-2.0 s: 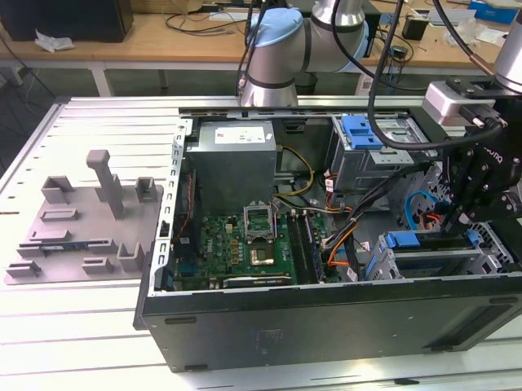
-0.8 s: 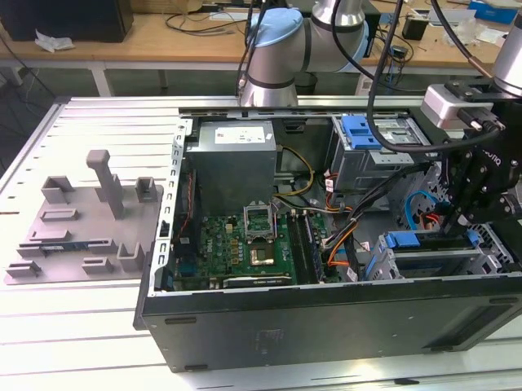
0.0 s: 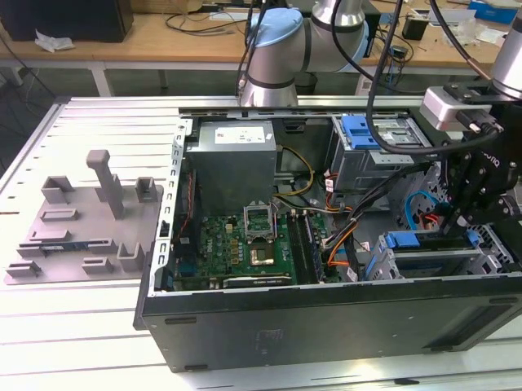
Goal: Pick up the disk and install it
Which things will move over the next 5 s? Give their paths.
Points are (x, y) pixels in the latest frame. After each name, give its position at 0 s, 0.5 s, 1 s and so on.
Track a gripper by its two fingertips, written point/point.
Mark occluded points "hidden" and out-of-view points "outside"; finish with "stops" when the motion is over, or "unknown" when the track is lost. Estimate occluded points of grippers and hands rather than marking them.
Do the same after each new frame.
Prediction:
gripper: (447, 229)/(450, 233) (447, 230)/(449, 234) (446, 230)/(449, 234) (445, 224)/(453, 236) (454, 213)/(463, 225) (463, 200)/(473, 213) (468, 196)/(478, 208) stops

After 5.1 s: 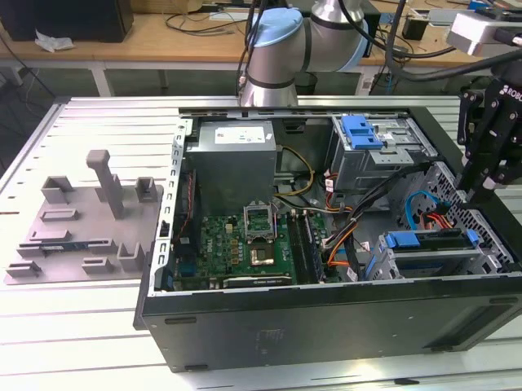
gripper: (465, 194)/(476, 206) (469, 189)/(480, 201) (465, 187)/(476, 198) (453, 191)/(463, 202) (442, 195)/(452, 205) (440, 197)/(450, 208) (441, 200)/(450, 210) (439, 200)/(448, 211) (440, 201)/(449, 211) (443, 204)/(446, 208) (443, 205)/(446, 208)

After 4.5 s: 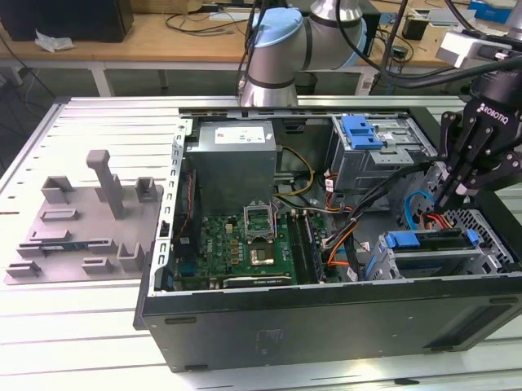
gripper: (443, 204)/(446, 208) (443, 205)/(446, 208) (441, 206)/(444, 210) (445, 211)/(448, 215) (445, 211)/(447, 215) (445, 216)/(447, 220) stops

